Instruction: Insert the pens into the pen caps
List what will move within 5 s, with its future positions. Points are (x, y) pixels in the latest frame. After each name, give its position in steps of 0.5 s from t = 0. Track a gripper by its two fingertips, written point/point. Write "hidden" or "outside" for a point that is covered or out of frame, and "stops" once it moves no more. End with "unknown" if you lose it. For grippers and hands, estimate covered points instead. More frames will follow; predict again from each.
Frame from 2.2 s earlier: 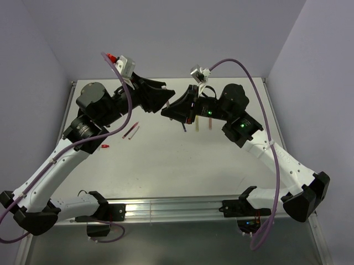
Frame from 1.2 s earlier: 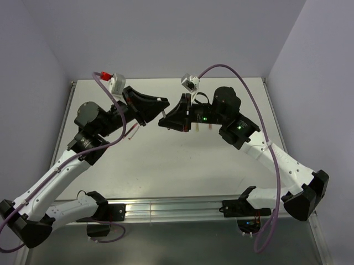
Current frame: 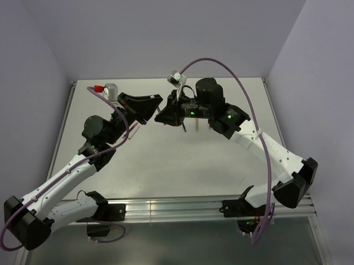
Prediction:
white marker with red cap: (158, 110) (157, 107) (156, 105) (155, 104) (161, 105) (167, 106) (167, 102) (166, 95) (167, 93) (169, 102) (172, 105)
robot's left gripper: (162, 98)/(163, 99) (160, 95)/(161, 96) (158, 93)/(159, 94) (157, 92)/(158, 93) (162, 94)/(163, 94) (166, 98)/(167, 99) (164, 98)/(165, 100) (164, 91)/(165, 91) (166, 84)/(168, 84) (172, 93)/(173, 93) (170, 95)/(171, 94)
robot's right gripper: (155, 116)/(156, 116) (155, 113)/(155, 113) (153, 111)/(154, 110) (152, 110)/(153, 109) (156, 111)/(157, 111) (165, 109)/(164, 109) (165, 103)/(165, 103) (164, 97)/(165, 96) (164, 94)/(165, 93) (166, 106)/(171, 102) (184, 104)/(192, 101)

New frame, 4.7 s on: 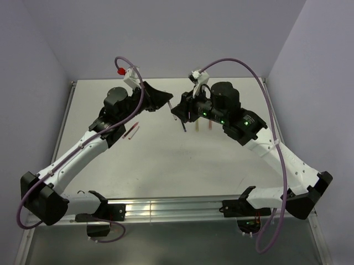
white marker with red cap: (170, 105) (173, 104) (169, 122) (168, 126) stops
robot's left gripper: (170, 95)/(171, 94) (172, 98)/(174, 97) (166, 120)/(168, 119) (166, 120)/(170, 120) (165, 119)/(170, 118) (154, 112)/(160, 111) (135, 126)/(141, 125) (133, 127)/(139, 127) (134, 129)/(139, 129) stops
robot's right gripper: (171, 110)/(177, 106) (187, 102)/(195, 100) (188, 102)/(196, 100) (186, 103)/(194, 101) stops

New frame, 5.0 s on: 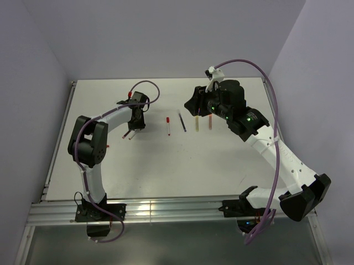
white marker with red tip: (134, 132) (134, 132) (136, 134) (141, 135) (144, 135) (150, 126) (157, 115) (161, 112) (164, 112) (166, 112) (169, 112)
robot's left gripper: (135, 130)/(140, 129) (136, 130)/(140, 130) (138, 131)/(142, 131) (141, 132)/(142, 132) (144, 132)/(144, 132) (152, 130)/(152, 130) (155, 108)/(155, 108) (159, 106)/(160, 106) (163, 105)/(163, 105) (164, 105)/(165, 105) (159, 105)/(164, 102)
robot's right gripper: (185, 104)/(193, 102) (185, 105)/(192, 103) (185, 105)/(192, 103) (186, 105)/(192, 103) (185, 106)/(191, 104) (175, 112)/(182, 110) (165, 114)/(171, 112) (160, 114)/(166, 113) (158, 114)/(163, 114) (159, 116)/(159, 116) (161, 117)/(161, 117)

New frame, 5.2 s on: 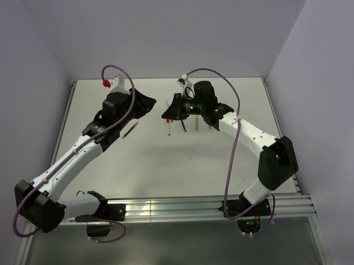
white marker with red tip: (169, 112) (172, 111) (176, 111) (177, 111) (177, 111) (177, 111) (177, 111) (177, 111) (177, 111) (176, 112) (174, 112)
red pen cap: hidden hidden (105, 146) (105, 146) (105, 146) (105, 146) (105, 146) (106, 146) (109, 142) (117, 128) (131, 98)
robot's left gripper: (149, 103)/(154, 100) (110, 126)/(115, 119) (103, 147)/(107, 140) (101, 150)/(104, 144) (102, 147)/(104, 141) (103, 148)/(105, 143) (104, 147)/(105, 145) (105, 146)/(105, 145) (110, 144)/(111, 144) (115, 130)/(115, 129) (131, 92)/(131, 92)
robot's right gripper: (162, 116)/(163, 116) (167, 116)/(167, 116) (170, 116)/(170, 115) (170, 116)/(170, 115) (170, 115)/(170, 115) (170, 115)/(170, 115) (170, 116)/(170, 115) (170, 116)/(170, 115) (170, 116)/(170, 116) (170, 116)/(170, 116) (165, 119)/(166, 119)

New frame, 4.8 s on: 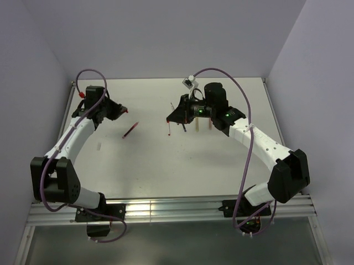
white marker with red tip: (175, 113) (172, 110) (169, 102) (167, 97) (168, 97) (169, 97) (170, 99) (174, 101) (176, 97) (176, 98) (179, 102)
red pen cap: (125, 110) (144, 74) (156, 77) (163, 79) (164, 81) (167, 83) (168, 86) (171, 88) (173, 85) (172, 85) (177, 90)
robot's left gripper: (125, 109)/(125, 109) (144, 73)/(144, 73) (159, 75)/(159, 75) (163, 78)/(164, 78) (164, 79)/(164, 79) (167, 81)/(167, 81) (169, 87)/(169, 87) (173, 90)/(173, 90) (175, 86)/(176, 86) (175, 86)/(175, 86) (179, 91)/(179, 92)
robot's right gripper: (167, 118)/(167, 118) (163, 116)/(163, 115) (158, 104)/(158, 104) (158, 103)/(158, 103) (158, 103)/(158, 103) (159, 100)/(159, 100) (161, 104)/(162, 104) (165, 106)/(166, 105) (169, 101)/(170, 100) (168, 101)/(168, 100) (170, 107)/(170, 106)

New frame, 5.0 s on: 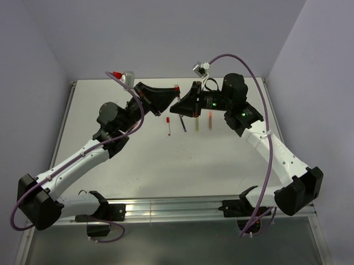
white marker with red tip: (179, 103) (198, 79) (198, 78) (186, 90) (179, 92) (176, 90) (175, 89) (176, 95) (177, 95) (179, 90) (167, 81)
red pen cap: (177, 90) (197, 65) (197, 65) (183, 77) (176, 80) (172, 78) (172, 77) (173, 83) (174, 83) (176, 77) (164, 68)
robot's left gripper: (179, 92)/(179, 92) (192, 125)/(192, 125) (171, 112)/(174, 114) (161, 71)/(166, 77) (169, 71)/(173, 76) (174, 72)/(177, 76) (177, 74)/(177, 74) (179, 80)/(179, 82) (181, 87)/(180, 88) (180, 73)/(181, 73) (166, 69)/(167, 68)
robot's right gripper: (171, 107)/(171, 106) (187, 83)/(187, 82) (187, 81)/(187, 80) (174, 96)/(175, 95) (169, 97)/(169, 97) (166, 96)/(166, 95) (165, 95)/(165, 94) (165, 100)/(165, 100) (166, 108)/(166, 107) (169, 100)/(170, 97) (178, 105)/(186, 102)

